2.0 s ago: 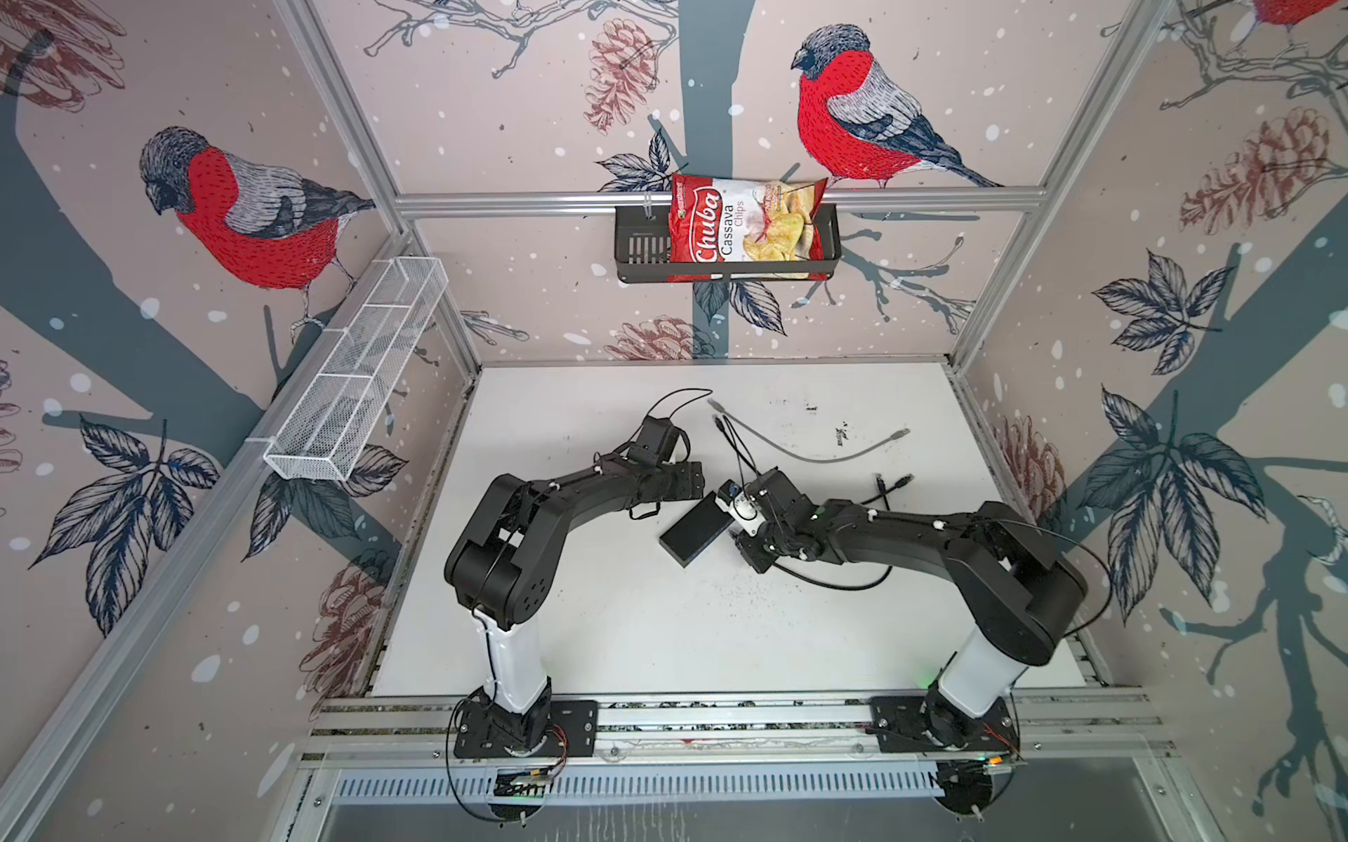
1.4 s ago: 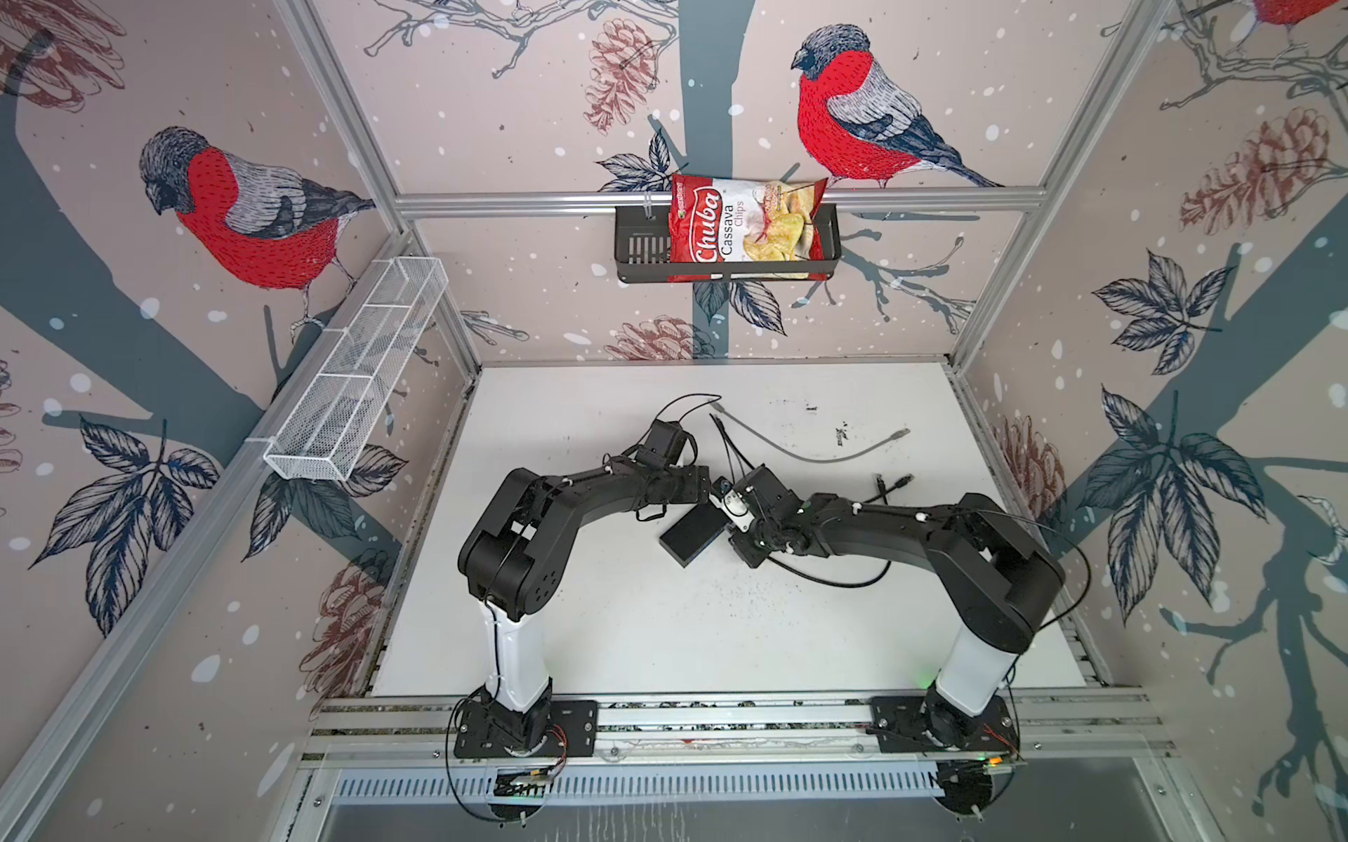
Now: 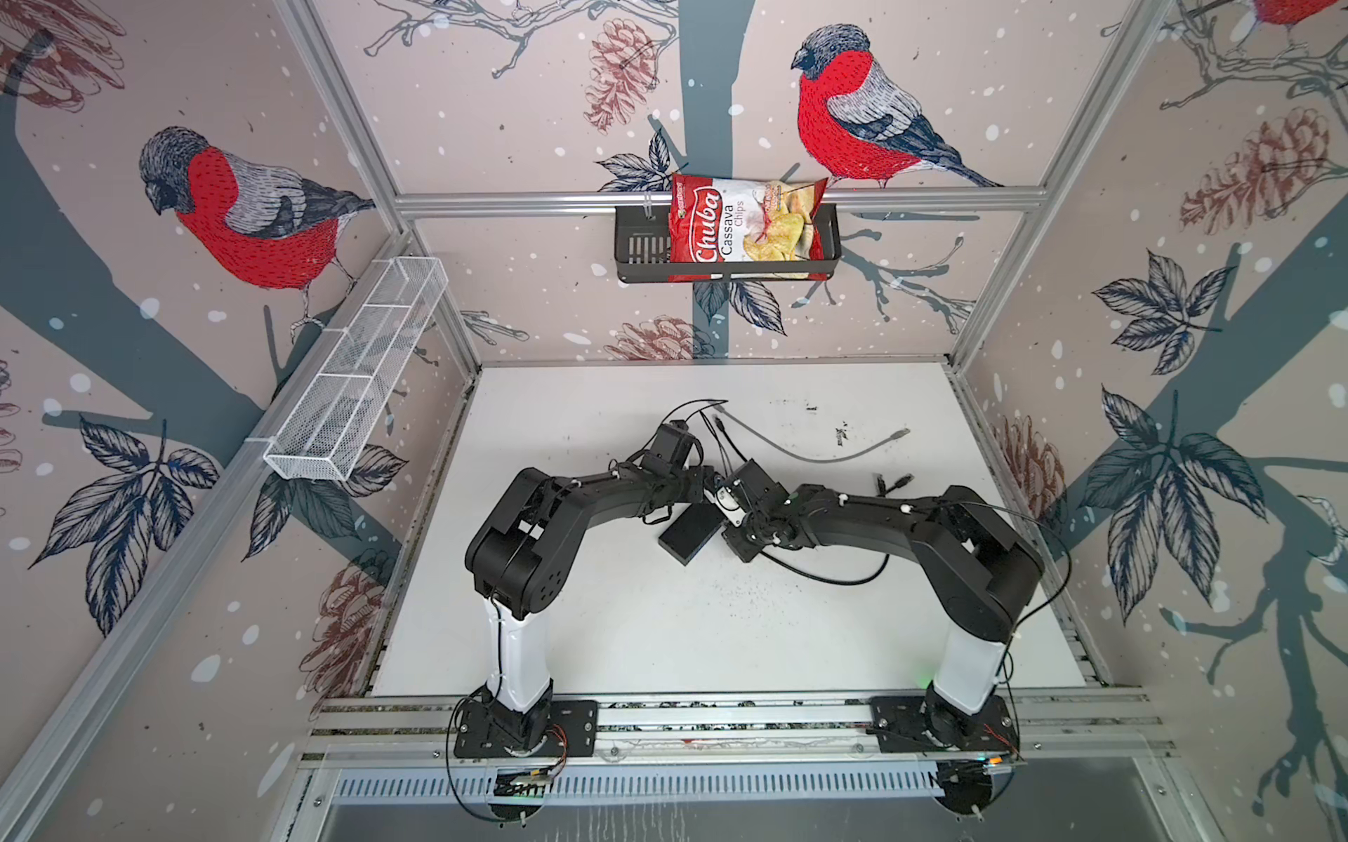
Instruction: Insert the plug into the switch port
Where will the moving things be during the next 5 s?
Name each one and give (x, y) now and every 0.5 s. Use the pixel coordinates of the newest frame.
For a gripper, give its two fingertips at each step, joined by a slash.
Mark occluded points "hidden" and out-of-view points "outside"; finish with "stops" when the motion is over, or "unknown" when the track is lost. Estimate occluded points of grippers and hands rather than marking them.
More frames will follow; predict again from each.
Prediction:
robot's left gripper: (679, 486)/(715, 487) (665, 488)/(709, 487) (657, 491)/(702, 506) (654, 524)/(698, 547) (650, 531)/(694, 552) (644, 550)/(690, 554) (655, 552)/(698, 544) (659, 549)/(698, 535) (647, 523)/(693, 516) (654, 514)/(698, 533) (656, 518)/(695, 543)
robot's right gripper: (731, 538)/(735, 534) (734, 535)/(738, 532) (754, 524)/(758, 522) (754, 523)/(758, 520) (743, 522)/(747, 519) (730, 510)/(733, 507) (722, 505)/(726, 502) stops

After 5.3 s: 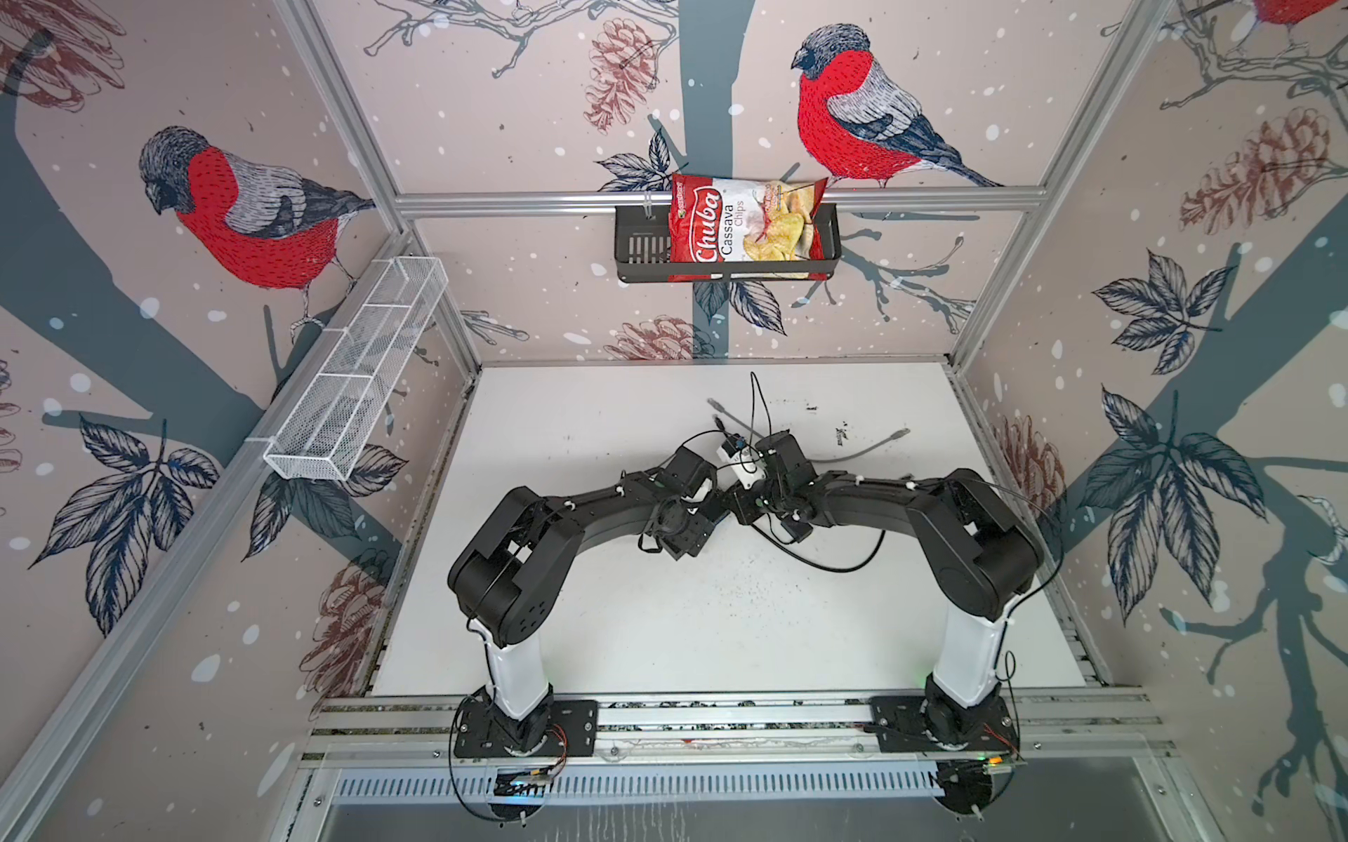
black ethernet cable with plug: (830, 558) (835, 560) (844, 568) (850, 575) (849, 577) stops
robot's right gripper: (722, 502)/(725, 500) (735, 505)/(738, 503) (753, 508)/(757, 506) (754, 527)/(758, 523) (750, 523)/(754, 520) (749, 522)/(754, 519) (756, 546)/(759, 543) (750, 553)/(755, 549) (743, 554)/(752, 548) (743, 552)/(753, 545) (743, 542)/(757, 531)

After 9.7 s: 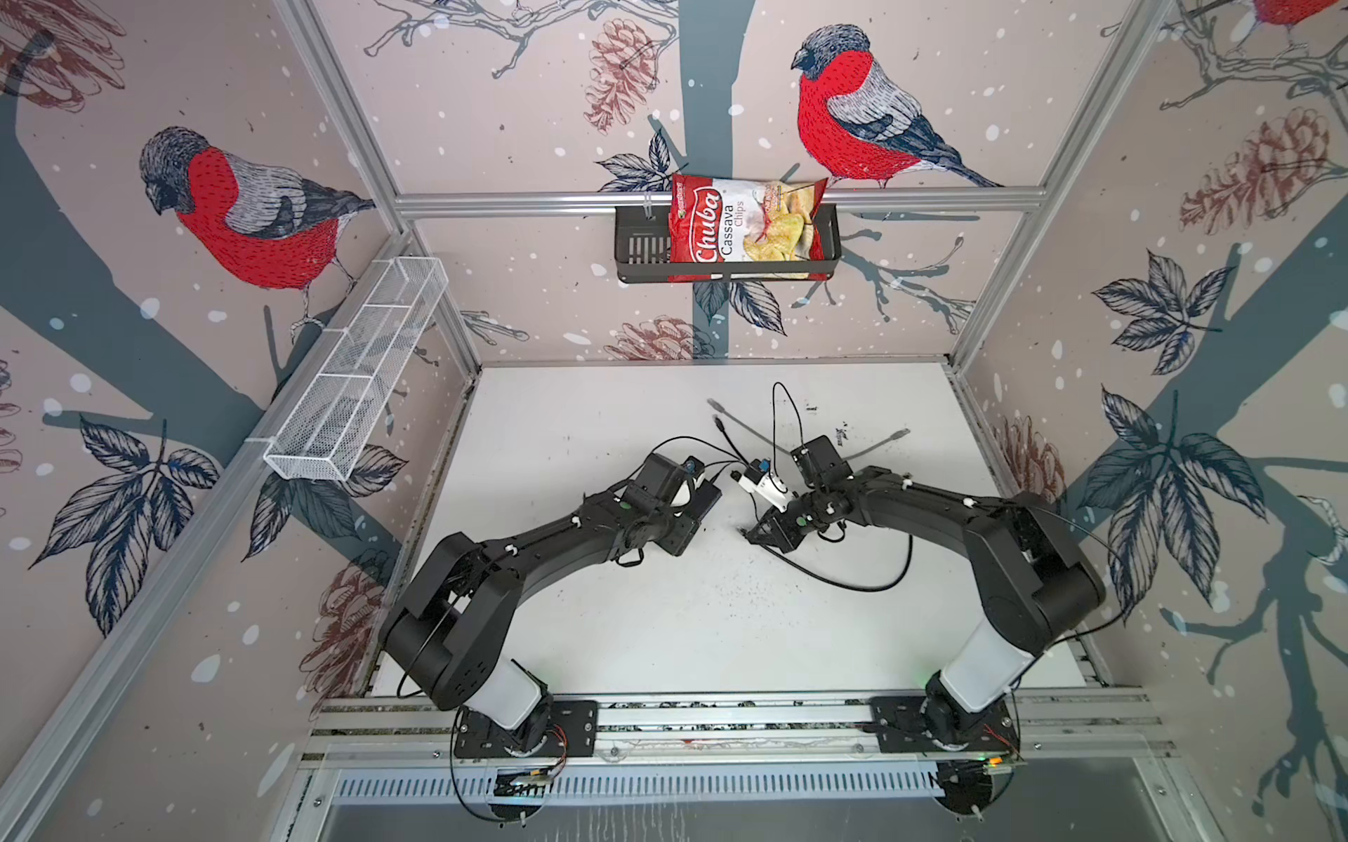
robot's left gripper: (664, 509)/(692, 529) (677, 500)/(703, 524) stops
robot's right gripper: (749, 540)/(751, 538) (730, 530)/(731, 529) (732, 519)/(733, 518) (729, 519)/(730, 518) (730, 510)/(731, 510) (724, 513)/(725, 513) (726, 510)/(727, 509) (730, 517)/(731, 517) (729, 518)/(730, 518) (726, 504)/(726, 505) (723, 501)/(724, 502)

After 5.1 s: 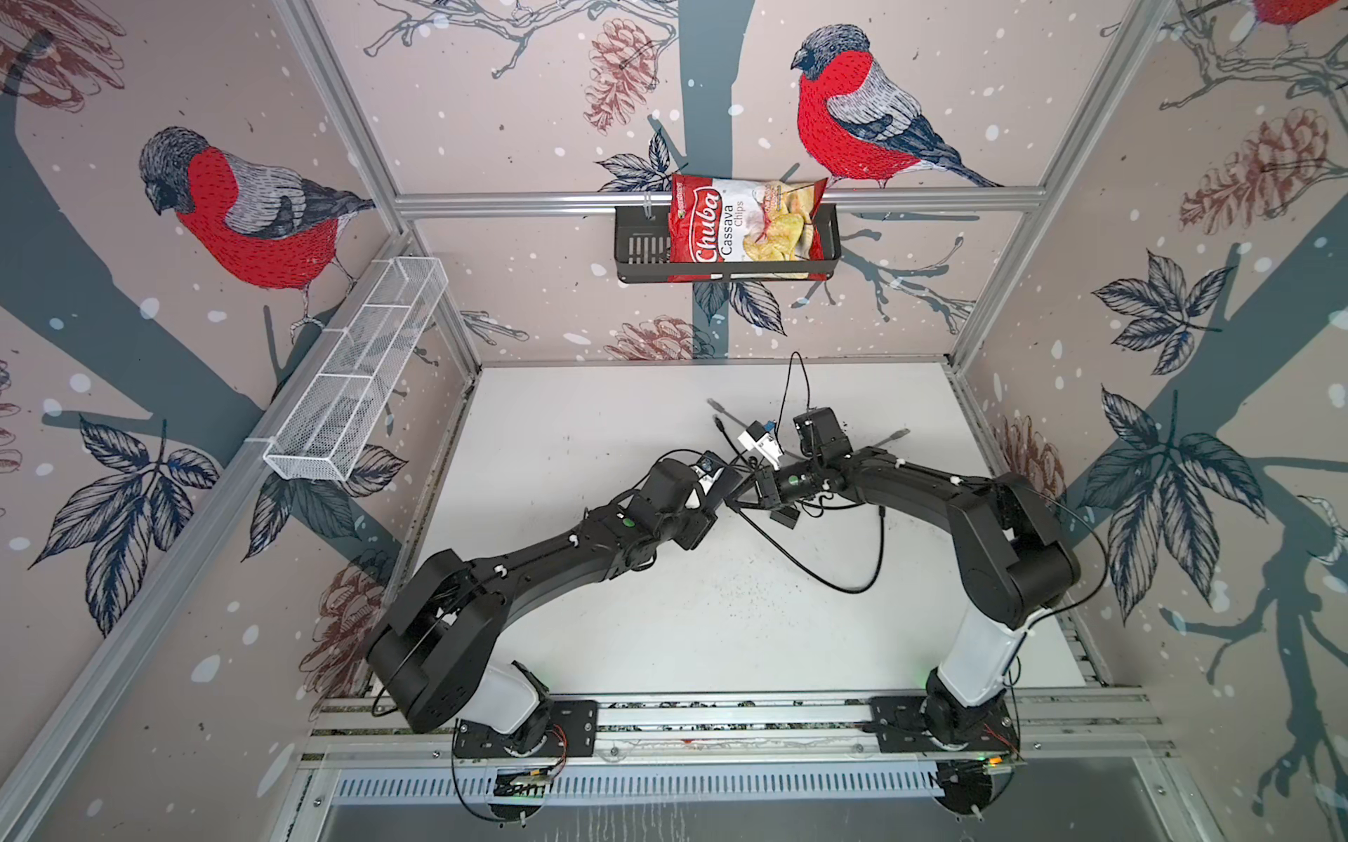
black network switch: (708, 505) (698, 516) (690, 524) stops
second black ethernet cable: (802, 499) (802, 499) (802, 499) (802, 499) (802, 499) (802, 499) (802, 499) (805, 498) (818, 495) (826, 498) (827, 512)
robot's left gripper: (687, 494)/(714, 517) (682, 518)/(709, 536) (665, 521)/(693, 537) (661, 519)/(690, 535) (652, 506)/(695, 528) (650, 501)/(695, 522) (647, 493)/(695, 506) (643, 493)/(691, 504) (645, 489)/(693, 498) (656, 476)/(701, 483) (666, 475)/(709, 482)
robot's right gripper: (724, 500)/(728, 500) (728, 481)/(750, 474) (749, 464)/(779, 457) (792, 417)/(833, 419) (765, 419)/(806, 412) (740, 422)/(766, 414) (723, 439)/(739, 432) (723, 435)/(728, 432) (744, 443)/(745, 442) (756, 461)/(757, 460) (749, 492)/(749, 491)

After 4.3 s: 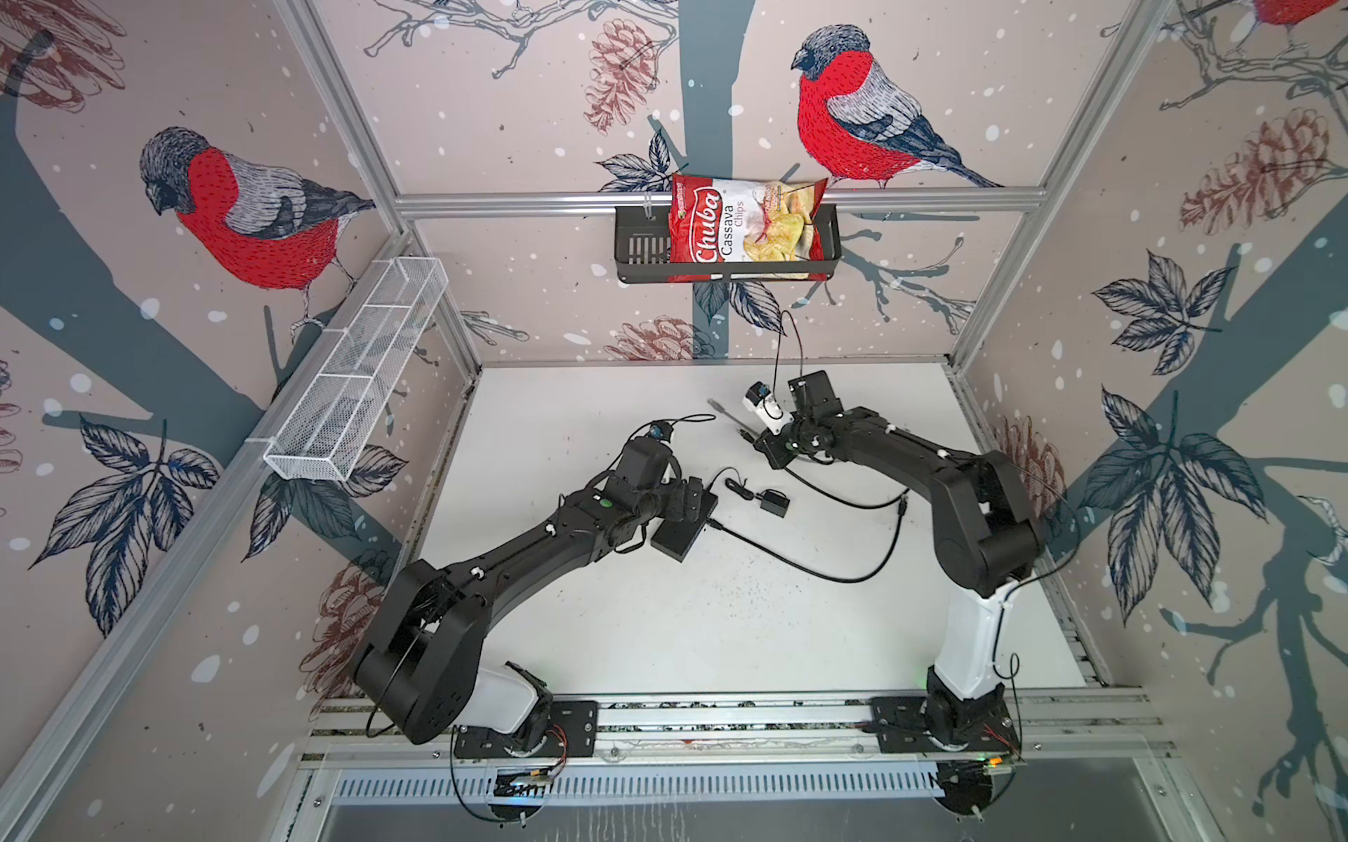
second black ethernet cable: (826, 493) (826, 507) (827, 521) (828, 535) stops
robot's left gripper: (652, 478)/(699, 487) (661, 472)/(705, 479) (684, 477)/(723, 482) (705, 479)/(728, 478) (719, 479)/(727, 478) (722, 478)/(726, 477) (712, 481)/(717, 480) (715, 483)/(721, 482) (718, 482)/(723, 481) (719, 481)/(724, 480) (688, 478)/(730, 472)
robot's right gripper: (755, 446)/(756, 445) (751, 485)/(752, 484) (742, 500)/(743, 499) (738, 503)/(739, 502) (734, 502)/(734, 501) (732, 502)/(733, 500) (731, 519)/(739, 504) (716, 504)/(724, 489) (718, 500)/(723, 491) (718, 501)/(721, 496) (727, 492)/(729, 489)

